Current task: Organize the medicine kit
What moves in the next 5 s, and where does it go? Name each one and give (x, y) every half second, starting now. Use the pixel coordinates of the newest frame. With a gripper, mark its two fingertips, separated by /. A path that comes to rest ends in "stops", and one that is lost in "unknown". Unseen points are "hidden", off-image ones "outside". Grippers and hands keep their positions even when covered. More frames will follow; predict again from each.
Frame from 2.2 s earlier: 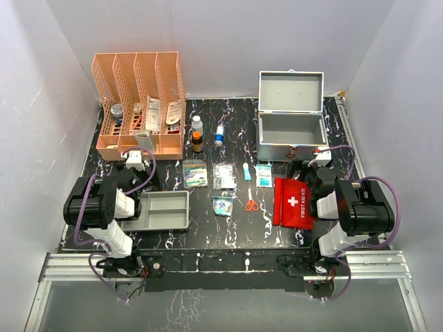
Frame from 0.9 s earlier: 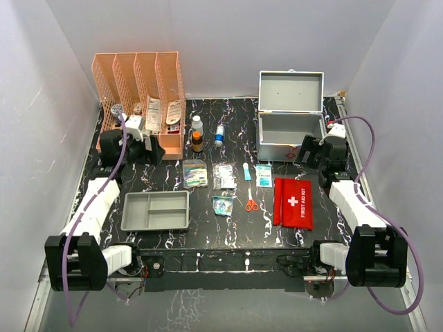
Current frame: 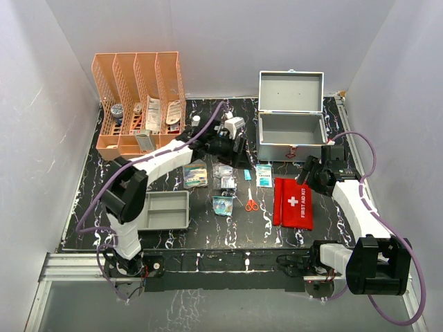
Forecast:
red first aid pouch: (293, 203) (293, 203) (293, 203) (293, 203) (295, 203) (298, 204) (301, 205) stops
robot's left gripper: (240, 163)/(251, 168) (260, 181)/(270, 182) (265, 197)/(275, 196) (269, 200)/(278, 198) (277, 199)/(286, 196) (278, 202)/(287, 200) (281, 204)/(292, 203) (283, 203)/(289, 202) (287, 202)/(289, 202) (284, 202)/(291, 204) (279, 202)/(285, 203)
robot's right gripper: (299, 182)/(316, 190) (300, 189)/(314, 196) (303, 194)/(313, 199) (305, 200)/(311, 202) (305, 201)/(309, 203) (305, 201)/(308, 203) (305, 201)/(309, 202) (305, 200)/(309, 202) (306, 200)/(309, 202) (301, 201)/(308, 205) (295, 201)/(299, 203)

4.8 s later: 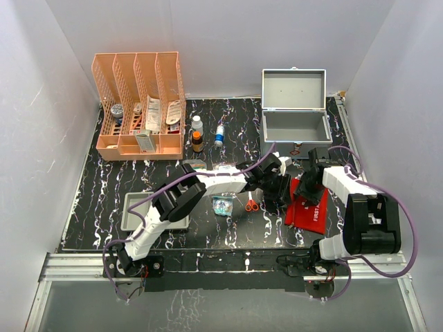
red first aid pouch: (307, 205) (301, 203) (287, 193) (280, 185) (280, 183) (280, 182) (280, 181) (280, 181) (278, 181) (263, 167) (240, 149)
robot's left gripper: (282, 202)/(289, 204) (267, 198)/(273, 199) (256, 194)/(261, 195) (238, 181)/(248, 180) (255, 174)/(263, 171) (264, 177)/(272, 174) (269, 177)/(277, 175) (274, 180)/(279, 179) (275, 180)/(275, 180) (257, 173)/(258, 173) (241, 141)/(242, 141)
robot's right gripper: (296, 200)/(304, 205) (294, 201)/(295, 201) (285, 187)/(286, 188) (281, 179)/(283, 180) (282, 178)/(283, 178) (282, 177)/(283, 178) (281, 177)/(283, 177) (281, 176)/(283, 177) (281, 176)/(282, 177) (278, 171)/(285, 174) (265, 161)/(274, 164)

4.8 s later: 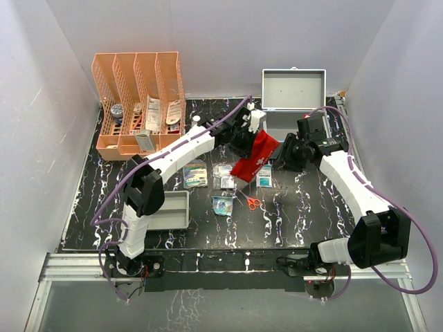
red first aid pouch: (255, 156) (224, 142) (198, 129) (188, 120) (189, 116) (190, 118) (193, 119) (193, 117) (190, 114) (187, 110) (181, 114)
robot's left gripper: (250, 157)/(251, 157) (227, 135)/(228, 136) (198, 124)/(199, 125) (184, 119)/(184, 119) (186, 114)/(187, 114) (188, 118)/(189, 118) (189, 118)/(190, 118) (183, 116)/(184, 116) (171, 109)/(172, 109) (169, 102)/(169, 103) (168, 111)/(169, 112)
robot's right gripper: (275, 163)/(283, 167) (249, 154)/(257, 157) (230, 136)/(237, 140) (213, 115)/(220, 119) (203, 110)/(210, 113) (194, 107)/(202, 110) (196, 116)/(202, 118) (201, 117)/(202, 117) (208, 120)/(209, 120) (205, 117)/(206, 118) (198, 111)/(204, 113)

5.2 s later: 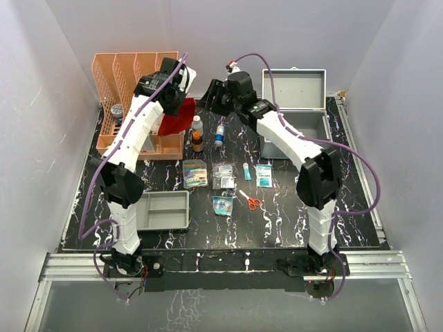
red first aid pouch: (177, 116) (176, 115) (153, 115) (149, 114) (154, 115) (160, 121) (159, 122) (159, 123) (160, 119) (170, 108) (175, 100)
clear bag of bandages: (195, 174) (195, 174) (195, 174) (195, 174) (195, 174) (197, 174) (200, 174) (202, 171) (205, 152) (209, 123) (192, 100)
robot's left gripper: (167, 112)/(168, 112) (166, 111)/(167, 111) (142, 114)/(143, 115) (138, 114)/(139, 114) (146, 117)/(147, 117) (151, 120)/(152, 121) (152, 122)/(153, 122) (152, 124)/(153, 124) (151, 118)/(152, 118) (163, 108)/(164, 108) (168, 99)/(169, 100)
robot's right gripper: (198, 105)/(207, 108) (216, 122)/(228, 122) (212, 154)/(223, 154) (199, 166)/(210, 166) (197, 166)/(210, 166) (193, 174)/(205, 173) (197, 178)/(209, 176) (205, 178)/(207, 178) (209, 153)/(211, 153) (211, 130)/(213, 131) (192, 108)/(193, 109)

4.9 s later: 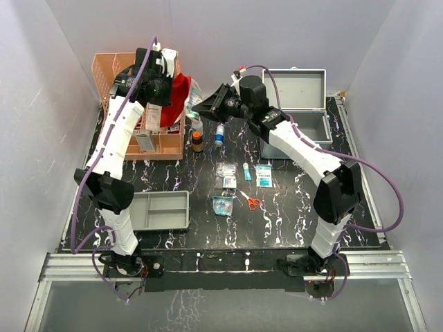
red first aid pouch: (175, 100) (177, 100) (178, 100) (179, 100) (181, 102) (183, 104) (184, 106) (189, 106) stops
clear bag of bandages: (193, 101) (185, 92) (182, 99) (184, 101) (186, 103) (187, 106) (188, 110) (190, 115) stops
robot's left gripper: (167, 101)/(168, 101) (171, 100)/(172, 100) (171, 100)/(172, 100) (173, 101)/(174, 101) (177, 104)/(178, 104) (184, 106)/(185, 107) stops
robot's right gripper: (194, 109)/(195, 110) (184, 98)/(184, 99) (181, 104)/(181, 105) (182, 106)/(182, 107) (187, 105)/(187, 107) (187, 105)/(187, 107) (188, 107)/(190, 115) (196, 104)/(199, 107) (199, 103)/(202, 106) (196, 109)/(199, 112) (191, 111)/(195, 114)

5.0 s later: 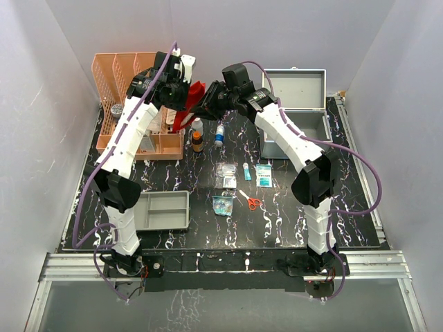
robot's right gripper: (191, 111)/(195, 114) (191, 112)/(194, 115) (193, 122)/(194, 122) (193, 109)/(193, 110) (192, 105)/(193, 105) (188, 106)/(189, 107) (192, 122)/(193, 122) (190, 114)/(191, 114) (186, 118)/(188, 119) (191, 109)/(199, 112) (207, 115)/(216, 117)

